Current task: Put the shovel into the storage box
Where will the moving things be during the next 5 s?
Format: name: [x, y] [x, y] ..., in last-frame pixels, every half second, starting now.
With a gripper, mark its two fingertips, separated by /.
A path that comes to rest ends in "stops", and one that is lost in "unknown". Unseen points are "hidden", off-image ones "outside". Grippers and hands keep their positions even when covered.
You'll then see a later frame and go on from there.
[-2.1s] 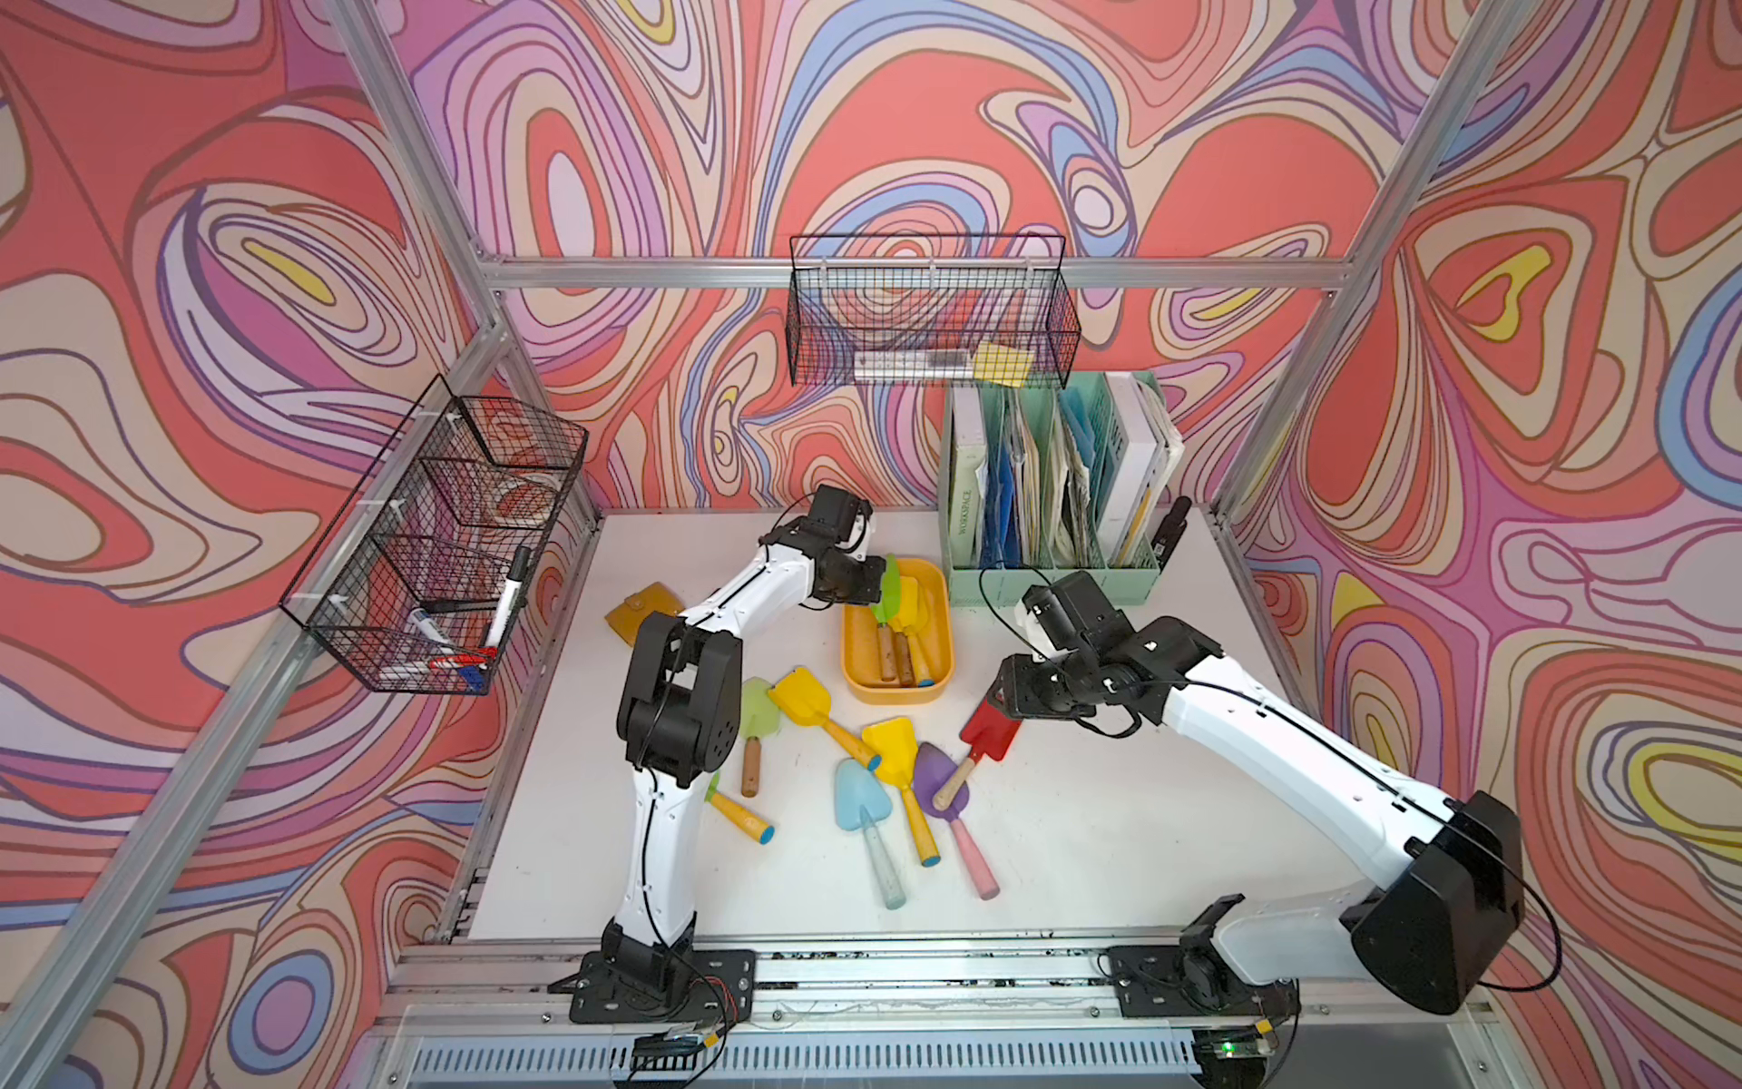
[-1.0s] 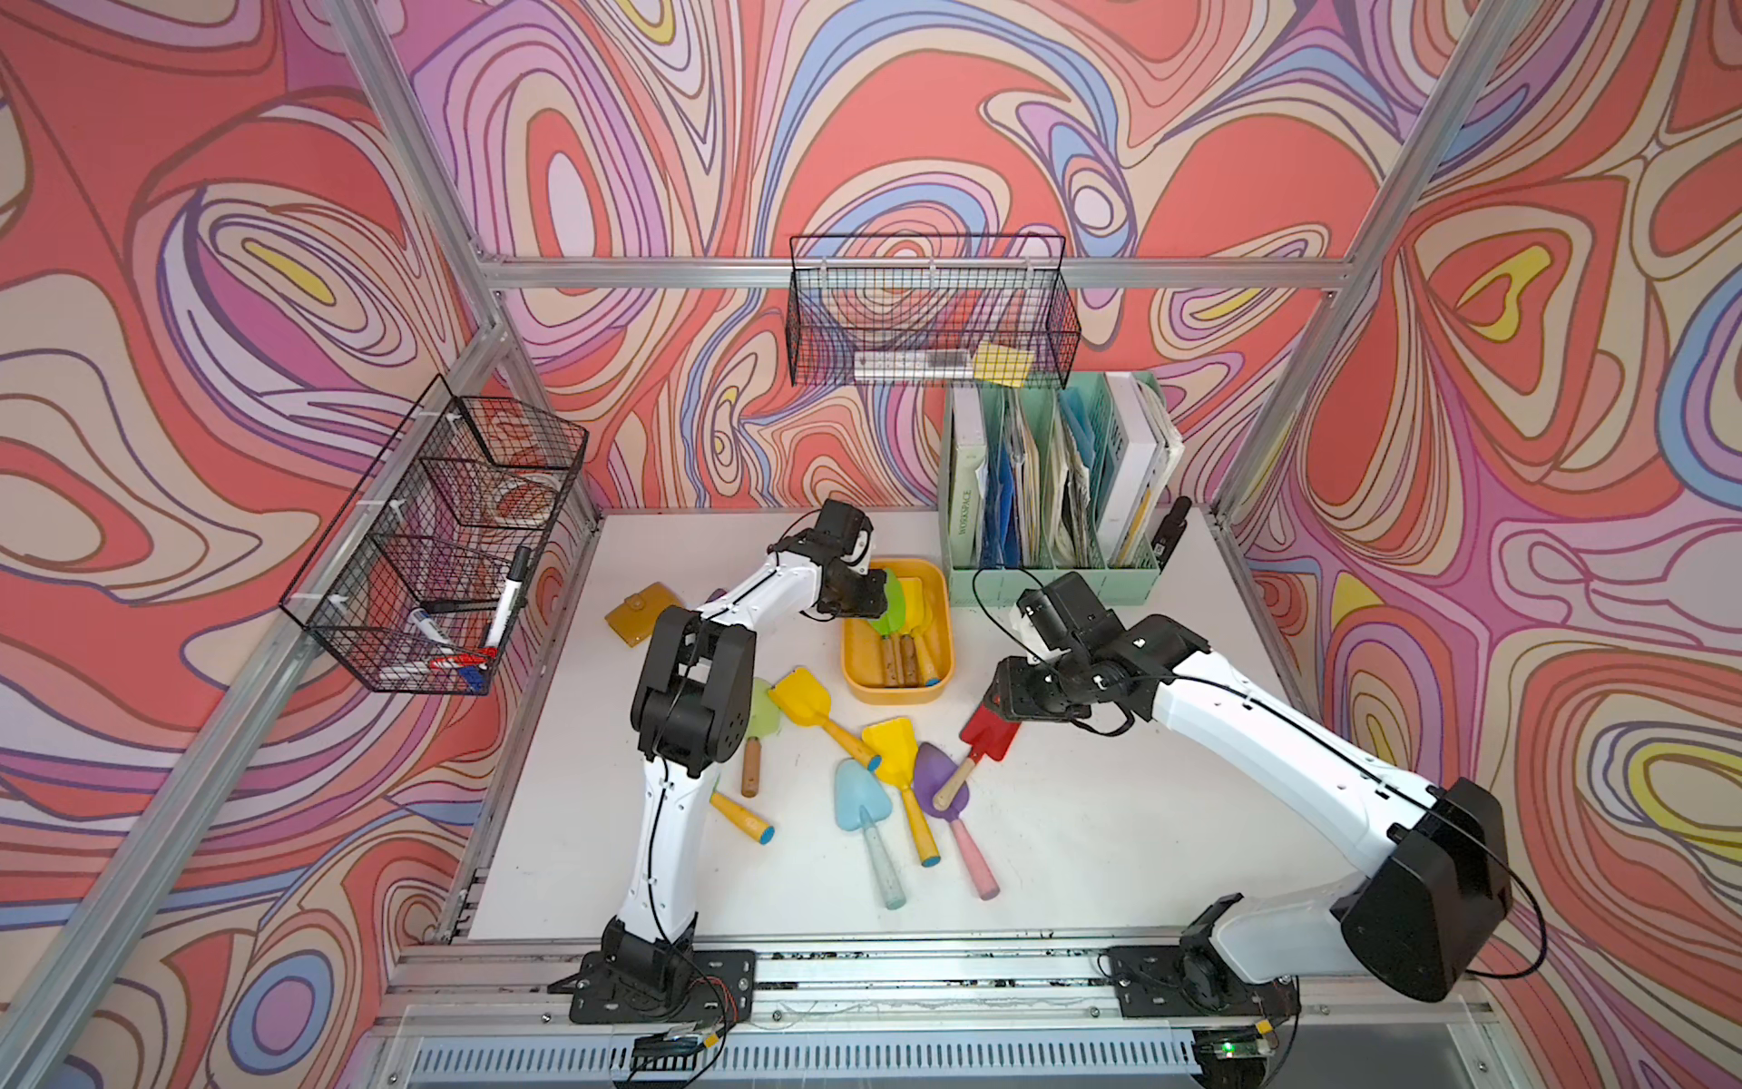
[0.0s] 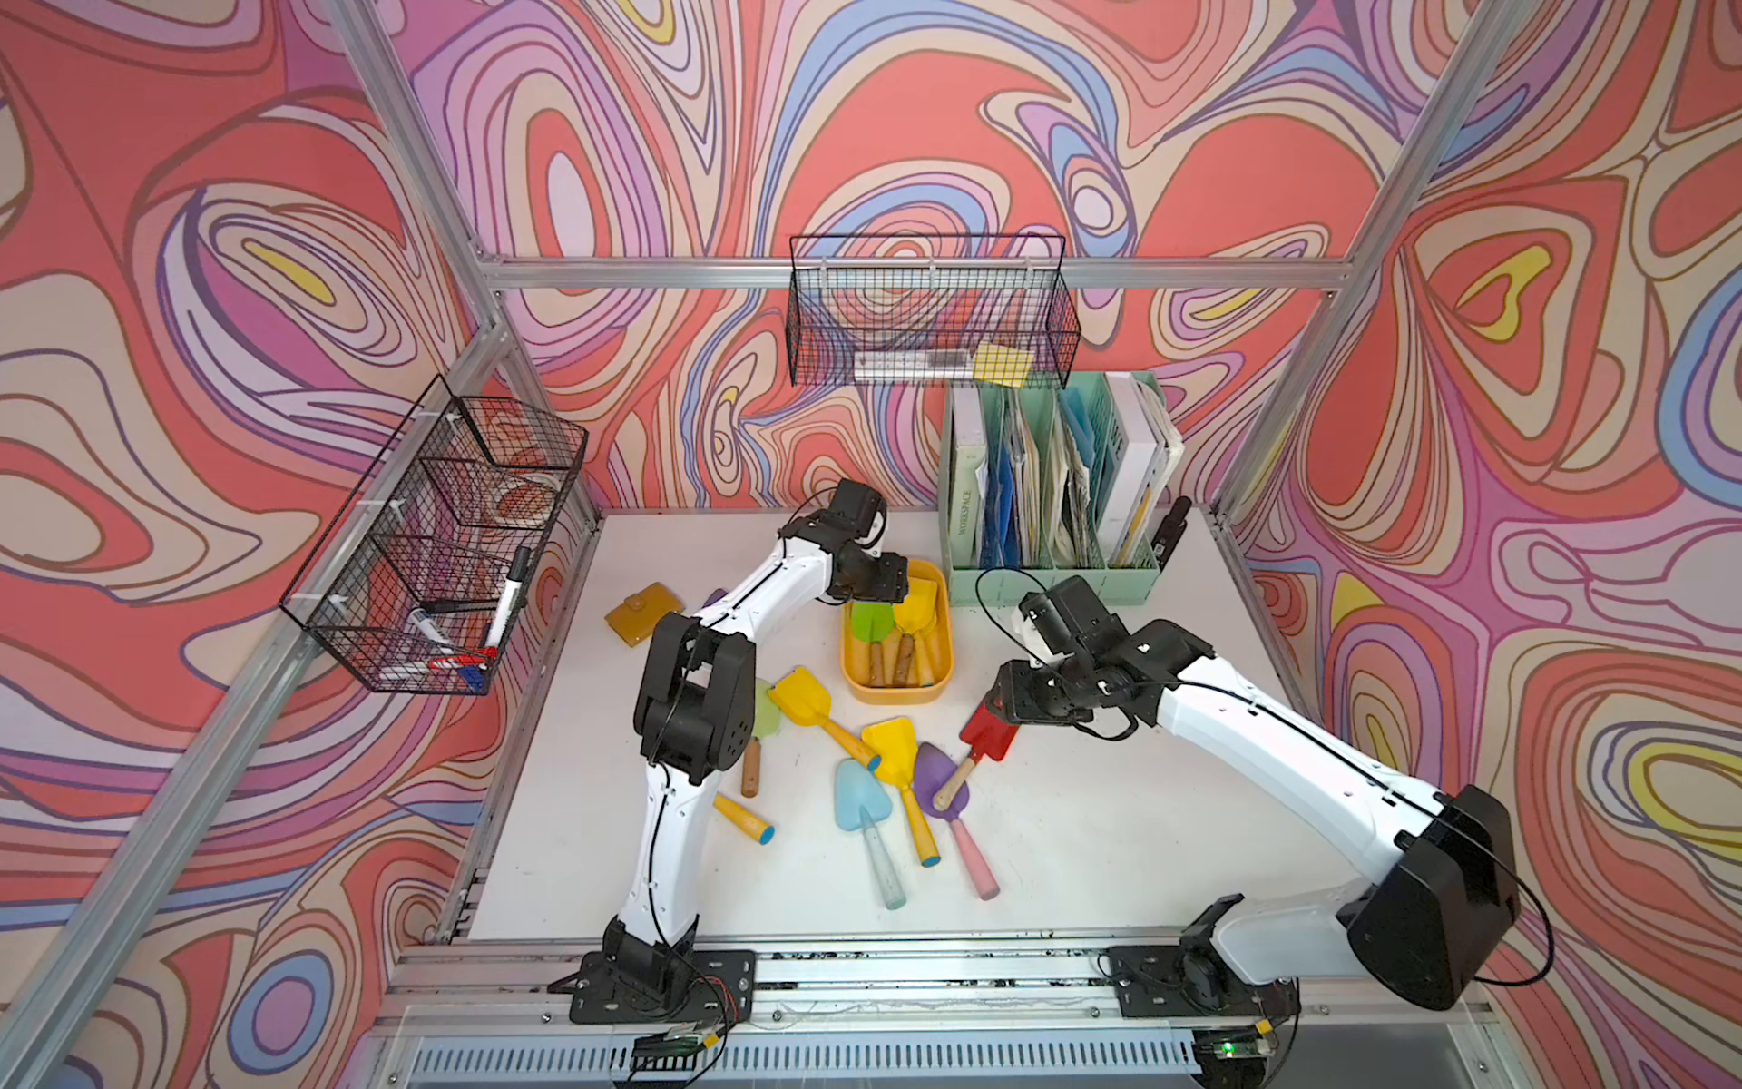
red shovel with wooden handle: [977, 746] [977, 746] [977, 746] [977, 748] [975, 753] [973, 748] [967, 706] [947, 690] [942, 670] stops
robot's left gripper: [871, 588]/[909, 590] [883, 554]/[924, 557] [875, 605]/[926, 608] [875, 625]/[926, 627] [875, 623]/[926, 627] [878, 621]/[929, 625] [896, 626]/[944, 627] [906, 634]/[946, 631] [913, 642]/[938, 639] [925, 631]/[932, 629] [926, 629]/[929, 629]
robot's right gripper: [989, 705]/[1020, 707] [998, 729]/[1029, 735] [960, 756]/[991, 769] [959, 765]/[989, 784] [956, 767]/[982, 783] [969, 772]/[980, 778] [970, 736]/[982, 738] [941, 710]/[952, 709] [937, 702]/[948, 702] [939, 692]/[949, 692] [930, 687]/[956, 689]

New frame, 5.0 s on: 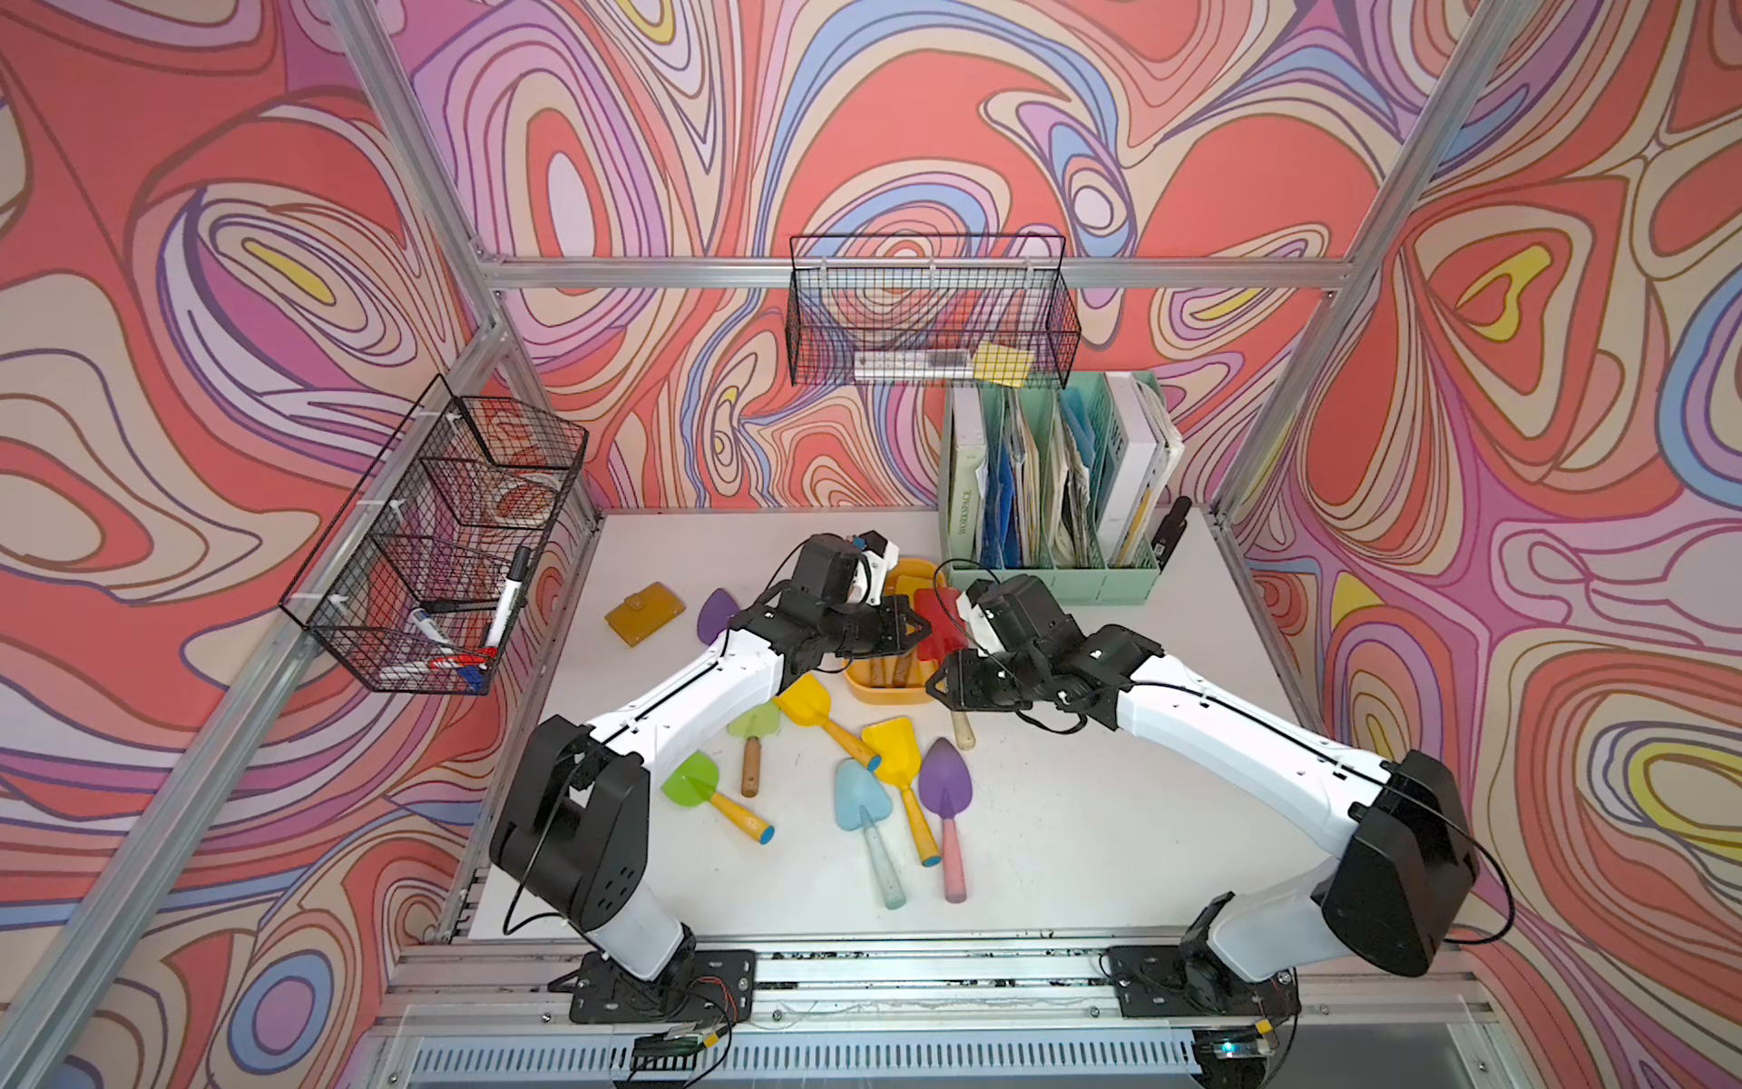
red shovel with wooden handle: [945, 659] [920, 607] [906, 603] [894, 605] [888, 614] [890, 624] stops
robot's left gripper: [926, 629]/[929, 629] [901, 586]/[903, 586] [889, 583]/[891, 583] [877, 575]/[880, 575] [872, 586]/[875, 586] [877, 597]/[880, 598] [876, 601]/[883, 602] [874, 603]/[885, 603] [871, 602]/[887, 602] [863, 602]/[888, 600] [862, 602]/[900, 599]
robot's right gripper: [930, 687]/[956, 689] [942, 673]/[972, 676] [954, 684]/[984, 687] [958, 693]/[988, 697] [956, 697]/[986, 702] stops

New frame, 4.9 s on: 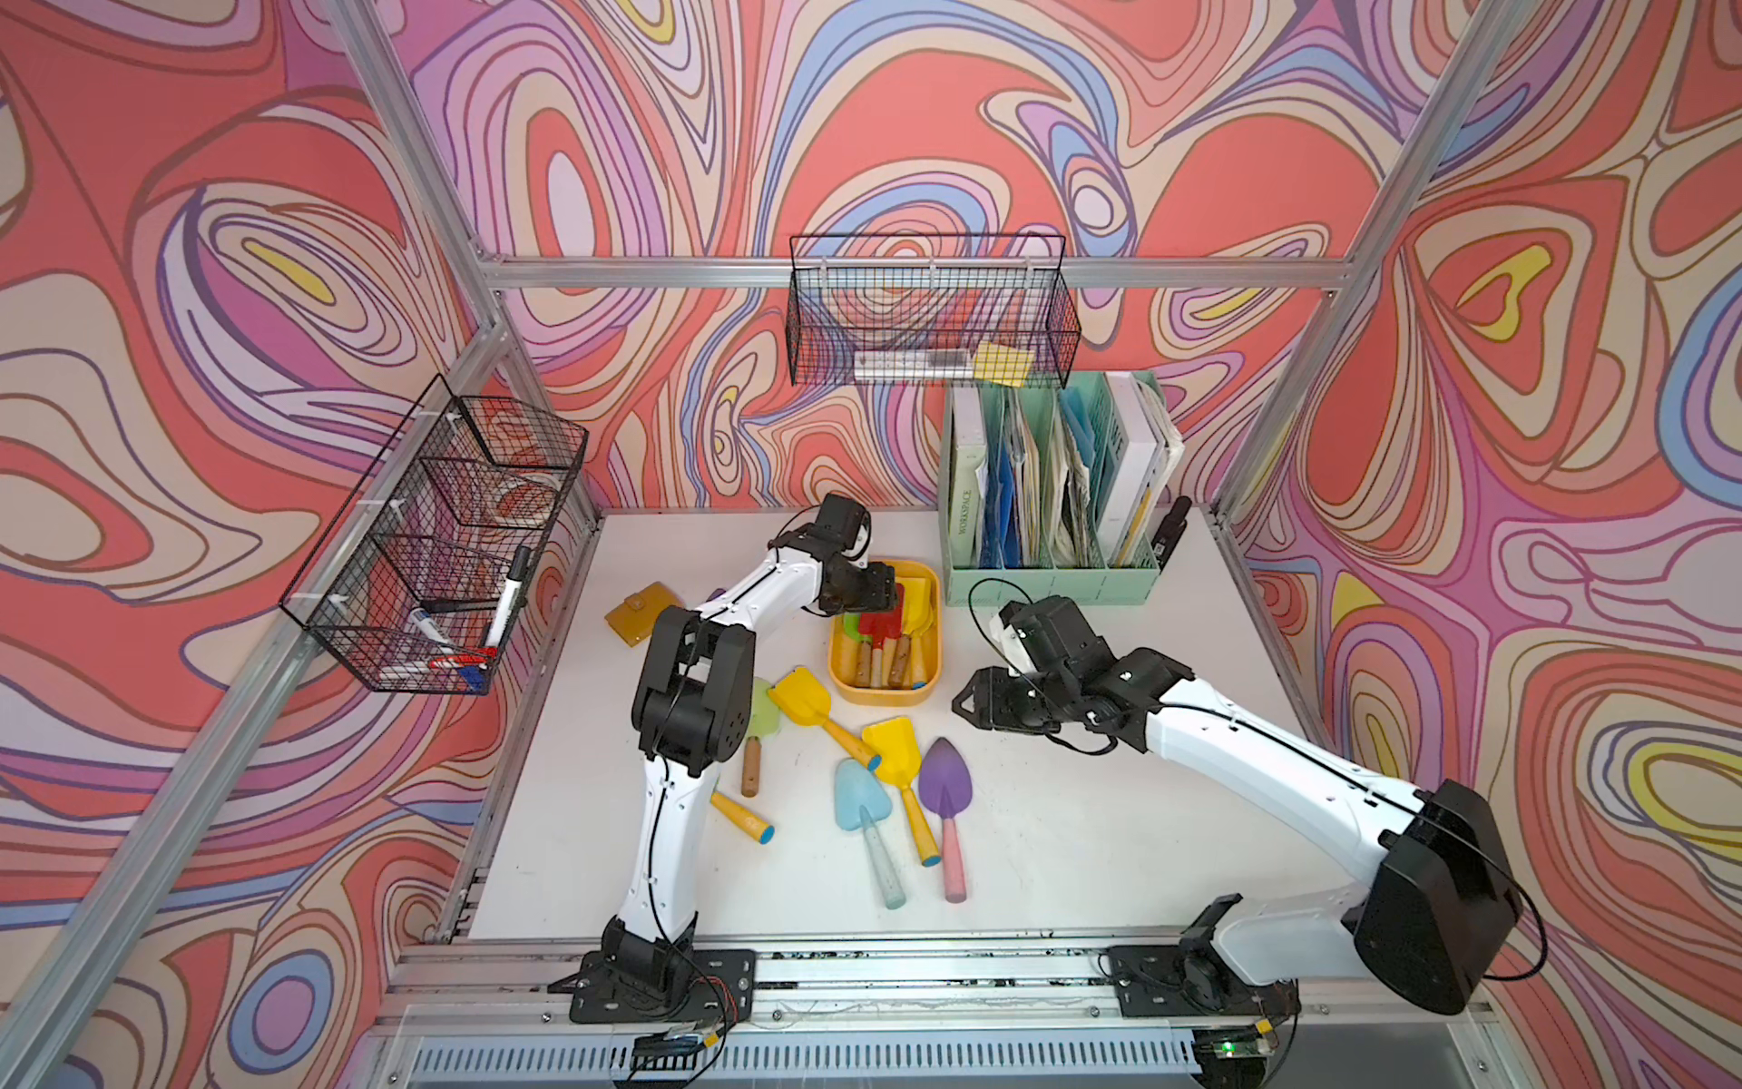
purple shovel with pink handle: [947, 811] [947, 811] [947, 811] [945, 813] [942, 814] [948, 794] [959, 761] [961, 705] [957, 677] stops
robot's left gripper: [862, 603]/[898, 600] [860, 596]/[902, 593] [866, 578]/[918, 576] [871, 638]/[924, 639] [865, 634]/[919, 635] [867, 635]/[921, 637] [875, 640]/[928, 641] [902, 642]/[943, 642] [916, 647]/[949, 645] [931, 641]/[939, 641] [936, 638]/[938, 638]
robot's right gripper: [956, 707]/[986, 711] [966, 708]/[995, 712] [979, 787]/[1010, 790] [945, 855]/[980, 855] [935, 846]/[969, 849] [946, 851]/[963, 852] [958, 814]/[975, 814] [965, 723]/[982, 724] [950, 715]/[966, 715] stops

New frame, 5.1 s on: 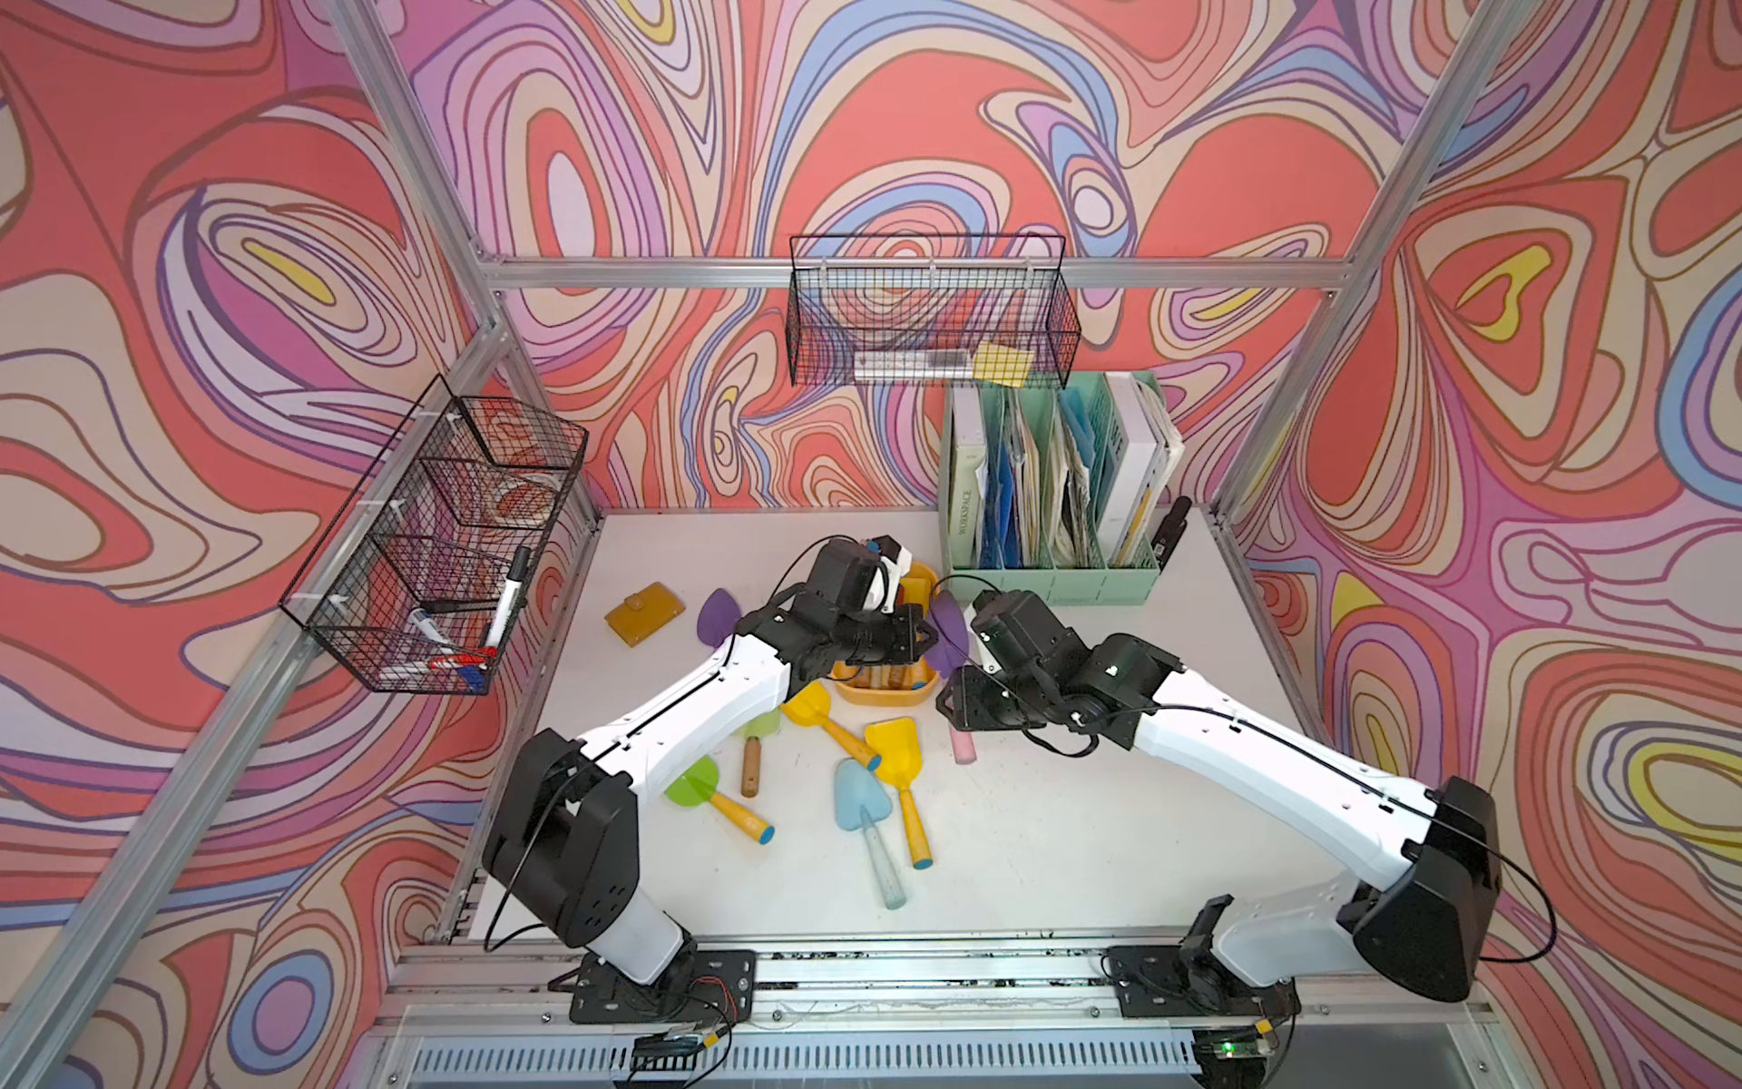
purple shovel with pink handle: [955, 670] [926, 641] [896, 613] [889, 606] [893, 618] [890, 622] [889, 627] stops
robot's left gripper: [933, 637]/[935, 637] [885, 575]/[887, 575] [875, 573]/[877, 573] [876, 578]/[878, 578] [882, 598]/[884, 598] [881, 607]/[886, 607] [875, 611]/[895, 610] [863, 599]/[904, 599] [864, 566]/[912, 566] [834, 571]/[892, 568] [811, 597]/[872, 591]
robot's right gripper: [941, 704]/[970, 704] [956, 701]/[986, 701] [958, 701]/[989, 702] [957, 702]/[988, 703] [956, 703]/[987, 704] [957, 707]/[988, 708] [957, 709]/[988, 710] [959, 714]/[989, 715] [957, 743]/[988, 744] [915, 817]/[949, 813] [894, 830]/[929, 826]

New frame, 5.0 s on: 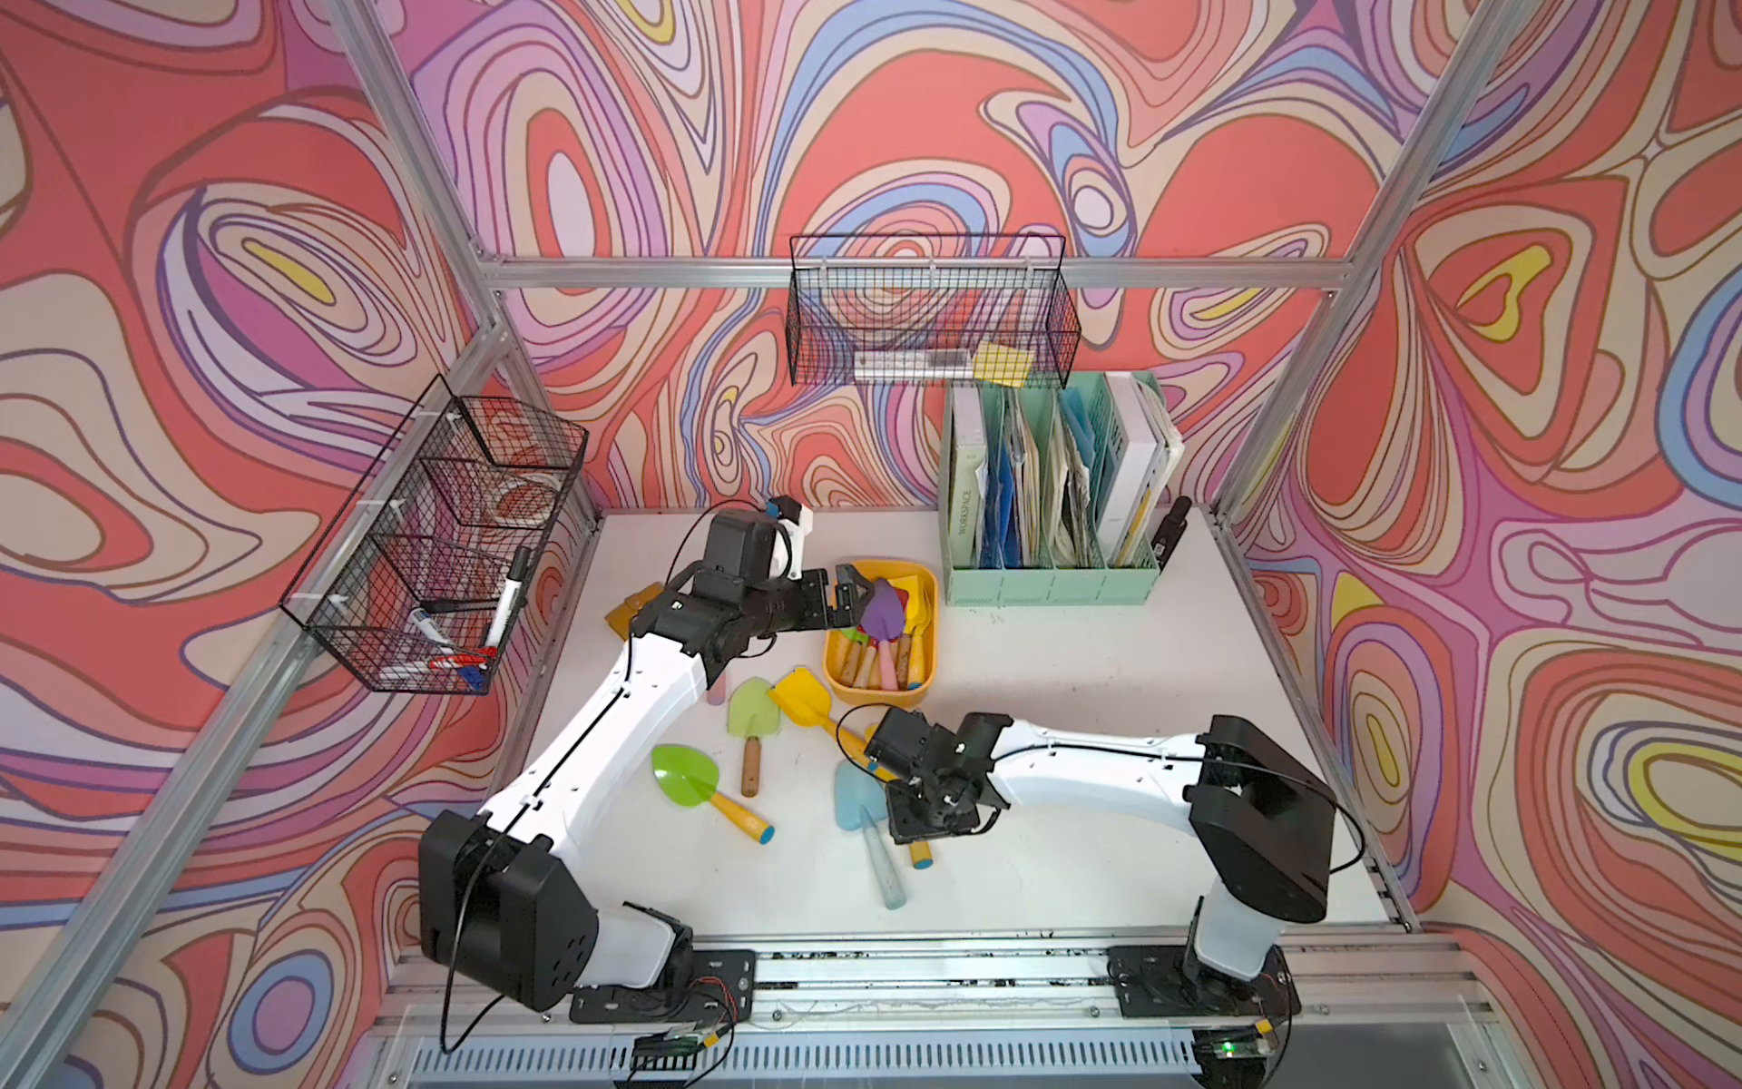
yellow shovel with blue-tipped handle: [901, 784] [906, 784] [921, 763] [924, 729] [908, 681] [901, 660] [901, 658] [901, 649] [899, 613] stops
robot's left gripper: [811, 597]/[872, 591] [807, 609]/[868, 603] [809, 615]/[869, 605] [829, 634]/[878, 620] [853, 630]/[882, 618] [874, 629]/[891, 622] [885, 630]/[888, 629] [885, 625]/[889, 624] [884, 578]/[888, 578] stops
robot's right gripper: [894, 830]/[929, 826] [907, 837]/[931, 835] [922, 833]/[940, 831] [924, 766]/[943, 763] [918, 720]/[937, 717] [908, 713]/[926, 710] [907, 711]/[925, 708] [899, 703]/[936, 698] [920, 707]/[957, 703] [932, 712]/[970, 709] [942, 712]/[980, 710]

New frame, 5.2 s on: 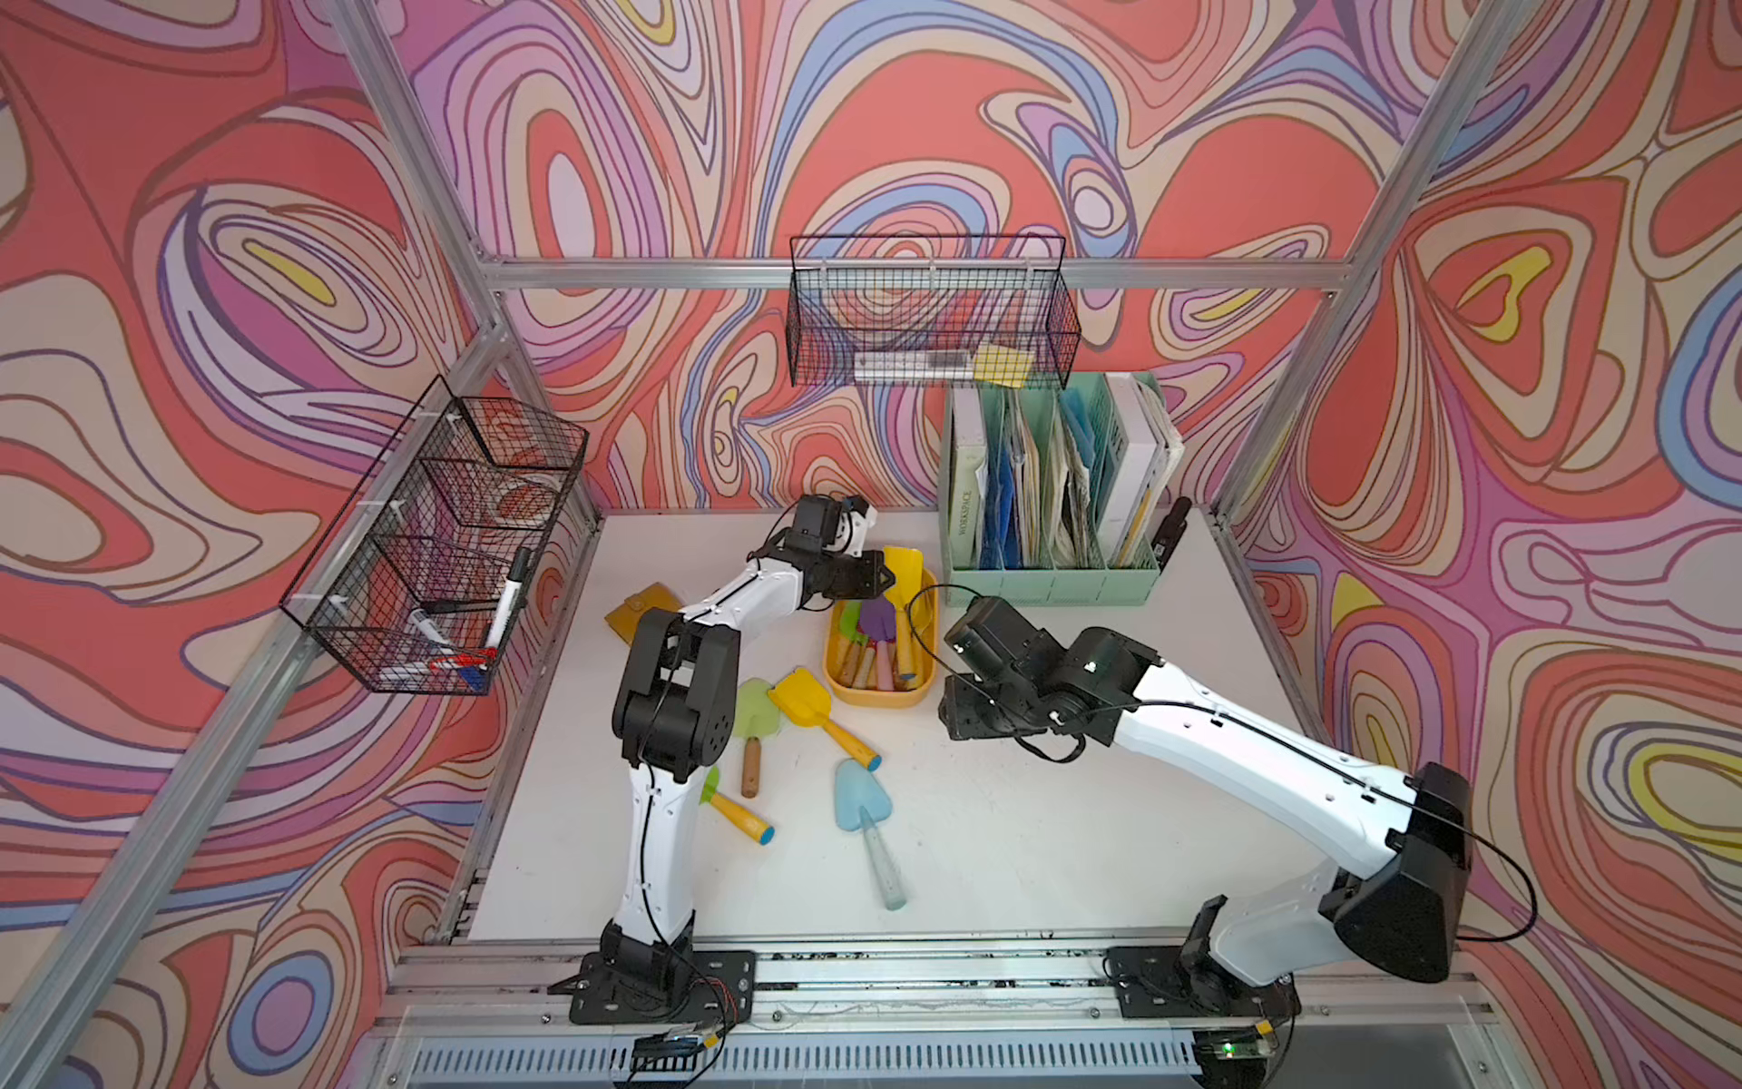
light blue shovel: [868, 828] [868, 828] [868, 828] [868, 828] [868, 828] [868, 828] [868, 828] [868, 828] [872, 822] [876, 815] [925, 705]
robot's left gripper: [892, 580]/[895, 579] [895, 590]/[898, 590] [892, 604]/[897, 604] [878, 610]/[901, 609] [867, 579]/[904, 577] [838, 581]/[884, 575] [788, 605]/[844, 592] [773, 631]/[830, 617] [776, 631]/[833, 618] [777, 628]/[834, 614] [818, 621]/[865, 607]
robot's right gripper: [944, 712]/[981, 710] [945, 711]/[982, 710] [946, 715]/[983, 714] [947, 720]/[985, 719] [948, 741]/[985, 737] [912, 810]/[947, 797] [873, 861]/[910, 847] [868, 883]/[898, 872] [879, 878]/[896, 872] [886, 864]/[904, 858] [928, 766]/[947, 763]

